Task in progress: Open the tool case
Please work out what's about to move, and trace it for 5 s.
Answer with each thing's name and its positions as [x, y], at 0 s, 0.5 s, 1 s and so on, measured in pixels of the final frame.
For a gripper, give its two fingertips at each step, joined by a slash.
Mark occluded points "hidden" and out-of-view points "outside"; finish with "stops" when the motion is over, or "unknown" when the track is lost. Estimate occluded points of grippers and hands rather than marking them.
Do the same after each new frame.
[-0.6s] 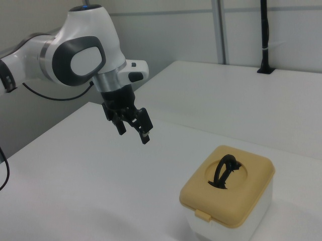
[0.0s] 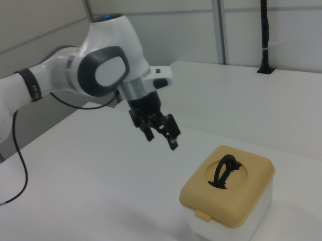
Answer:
tan lid with black handle: [227, 185] [227, 185] [228, 185] [228, 185] [228, 185] [225, 172] [192, 156] [145, 146] [130, 161] [133, 179] [132, 180]
gripper: [174, 148]/[153, 140] [212, 162]/[185, 155] [231, 167]/[204, 160] [237, 173]/[218, 168] [229, 172]/[227, 171] [229, 166]/[227, 166] [196, 132]/[194, 132] [145, 133]/[143, 133] [129, 150]/[127, 150] [132, 168]/[130, 168] [136, 173]/[134, 172]

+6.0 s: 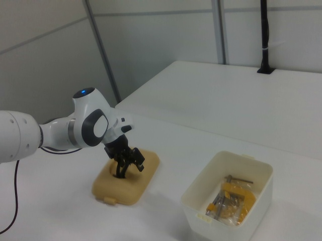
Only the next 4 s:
tan lid with black handle: [126, 176] [130, 178] stops
gripper: [142, 170]/[124, 166] [140, 173]/[123, 169] [145, 157]/[128, 153] [152, 139]/[130, 132] [145, 140]/[122, 133] [140, 144]/[118, 137] [140, 144]/[118, 137] [142, 144]/[119, 137] [148, 141]/[126, 134]

